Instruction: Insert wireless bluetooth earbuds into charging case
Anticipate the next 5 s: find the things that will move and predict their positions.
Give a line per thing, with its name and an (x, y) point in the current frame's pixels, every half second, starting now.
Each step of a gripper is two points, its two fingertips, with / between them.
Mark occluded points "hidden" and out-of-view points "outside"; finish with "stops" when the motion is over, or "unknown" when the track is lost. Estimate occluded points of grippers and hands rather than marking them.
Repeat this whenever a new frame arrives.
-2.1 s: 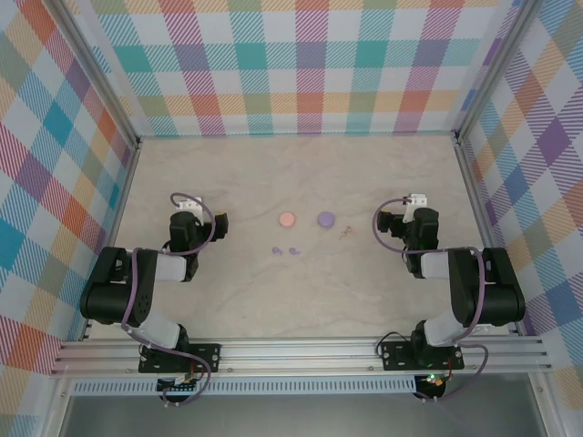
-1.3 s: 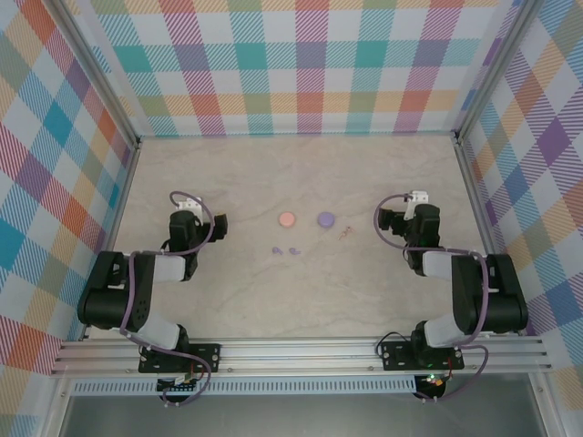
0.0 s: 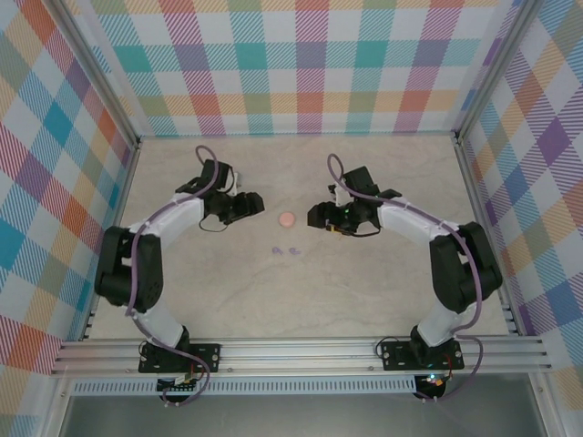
robot's left gripper: (243, 214)/(261, 210) (266, 207)/(276, 204) (277, 213)/(286, 211) (278, 220)/(287, 218) (278, 222)/(288, 220) (280, 208)/(289, 206) (277, 221)/(287, 218) (274, 225)/(284, 222) (277, 209)/(283, 207) (280, 218)/(285, 217) (277, 225)/(282, 223)
robot's right gripper: (312, 222)/(330, 225) (300, 220)/(305, 222) (295, 220)/(299, 221) (296, 220)/(299, 221) (296, 217)/(300, 219) (295, 227)/(299, 229) (295, 223)/(298, 225) (296, 223)/(299, 224) (294, 228)/(298, 230) (294, 225)/(298, 227) (294, 224)/(297, 225)

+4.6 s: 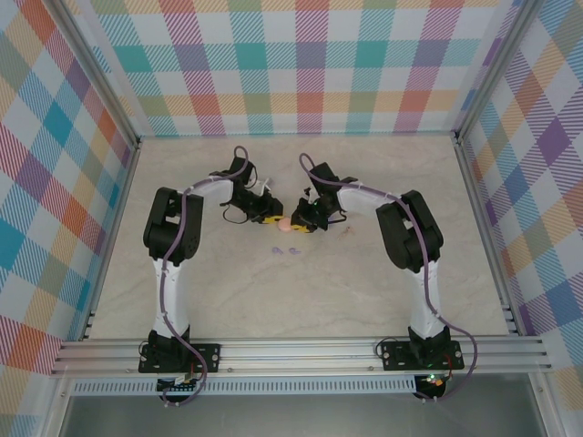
pink round charging case: (285, 224) (285, 226) (284, 227) (284, 228) (284, 228) (283, 227) (284, 220) (286, 203) (289, 187) (291, 182) (292, 184)
robot's left gripper: (280, 219)/(285, 218) (277, 226)/(283, 223) (272, 227)/(281, 224) (269, 234)/(281, 229) (275, 232)/(285, 227) (278, 233)/(286, 228) (279, 224)/(283, 222) (273, 181)/(277, 182) (282, 180)/(285, 183) (290, 185)/(291, 188) (292, 184)/(294, 189)
robot's right gripper: (294, 225)/(297, 227) (295, 223)/(298, 225) (295, 222)/(299, 223) (290, 220)/(295, 222) (289, 223)/(293, 224) (289, 223)/(293, 224) (294, 222)/(300, 225) (309, 176)/(318, 177) (300, 177)/(304, 172) (296, 182)/(297, 179) (297, 181)/(298, 179)

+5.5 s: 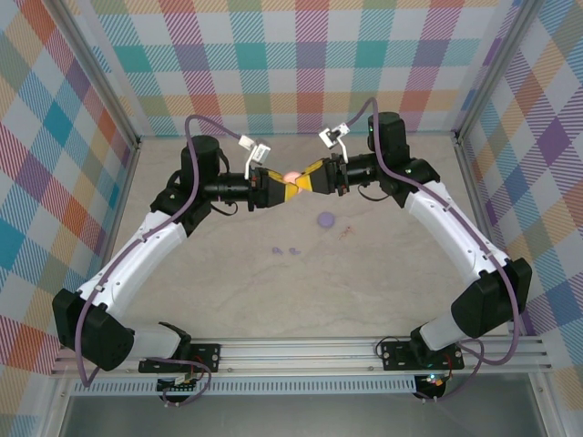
pink round charging case: (292, 183) (292, 183) (292, 184) (295, 190) (297, 192) (299, 194) (300, 192) (297, 198) stops
robot's left gripper: (294, 184)/(296, 189) (294, 186)/(296, 189) (292, 190)/(295, 196) (297, 189)/(299, 196) (297, 191)/(300, 198) (300, 198)/(301, 205) (301, 196)/(303, 202) (297, 203)/(300, 208) (293, 199)/(296, 204) stops
robot's right gripper: (298, 180)/(298, 178) (298, 184)/(299, 180) (304, 187)/(312, 177) (303, 195)/(313, 185) (304, 193)/(315, 183) (307, 186)/(320, 176) (329, 174)/(347, 166) (354, 199)/(370, 200) (353, 222)/(363, 221) (353, 225)/(360, 224) (350, 226)/(358, 225)

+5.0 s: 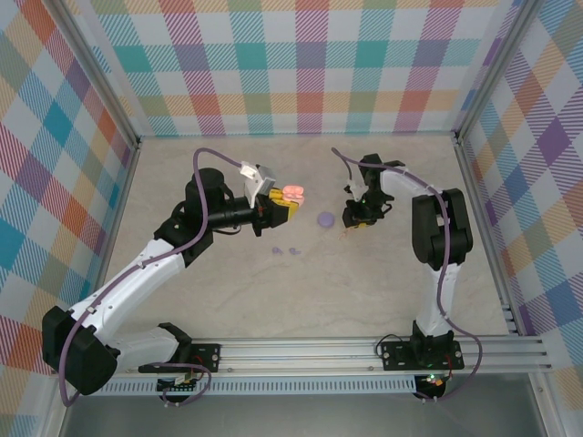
pink earbud: (349, 229) (353, 228) (359, 227) (361, 229) (361, 229) (361, 229) hidden hidden (363, 229) hidden hidden
robot's right gripper: (350, 226)/(358, 225) (351, 225)/(359, 224) (356, 220)/(364, 219) (356, 222)/(366, 219) (358, 225)/(367, 222) (359, 228)/(367, 225) (361, 230)/(368, 227) (363, 229)/(367, 227) (360, 226)/(364, 226) (351, 208)/(354, 208) (331, 192)/(335, 191)

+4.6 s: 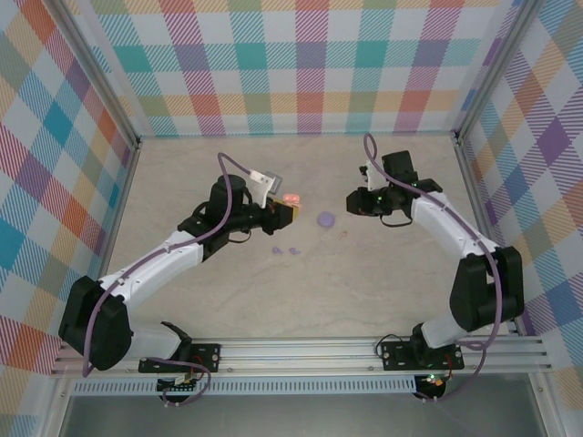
pink round charging case: (291, 202) (302, 200) (308, 199) (310, 198) (309, 194) stops
robot's left gripper: (292, 207)/(296, 210) (302, 204)/(306, 207) (310, 201)/(313, 206) (312, 200)/(315, 205) (313, 197)/(316, 202) (312, 195)/(315, 200) (311, 196)/(314, 201) stops
robot's right gripper: (349, 205)/(353, 205) (328, 189)/(331, 188) (318, 174)/(322, 172) (317, 175)/(321, 172) (312, 178)/(316, 174) (311, 180)/(316, 176) (307, 184)/(311, 180) (308, 184)/(312, 181) (306, 190)/(311, 185) (304, 191)/(314, 182) (314, 186)/(326, 178)

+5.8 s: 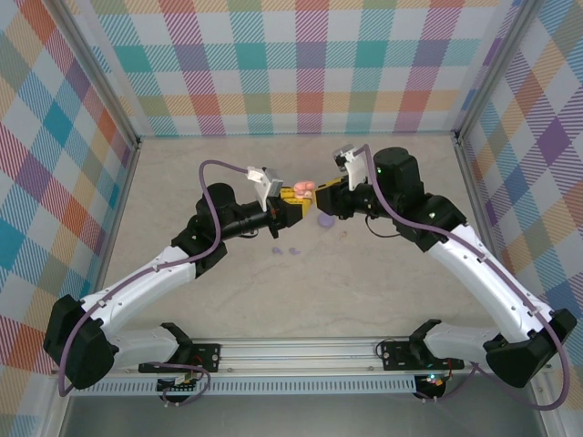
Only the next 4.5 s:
robot's left gripper: (305, 195)/(309, 200) (307, 198)/(310, 203) (309, 202)/(312, 207) (303, 203)/(306, 208) (298, 204)/(302, 209) stops
robot's right gripper: (316, 190)/(322, 186) (310, 191)/(316, 187) (306, 193)/(313, 188) (336, 181)/(349, 179) (343, 207)/(355, 208) (337, 230)/(348, 233) (335, 233)/(344, 235) (339, 233)/(348, 234) (340, 231)/(350, 232) (343, 230)/(349, 230)

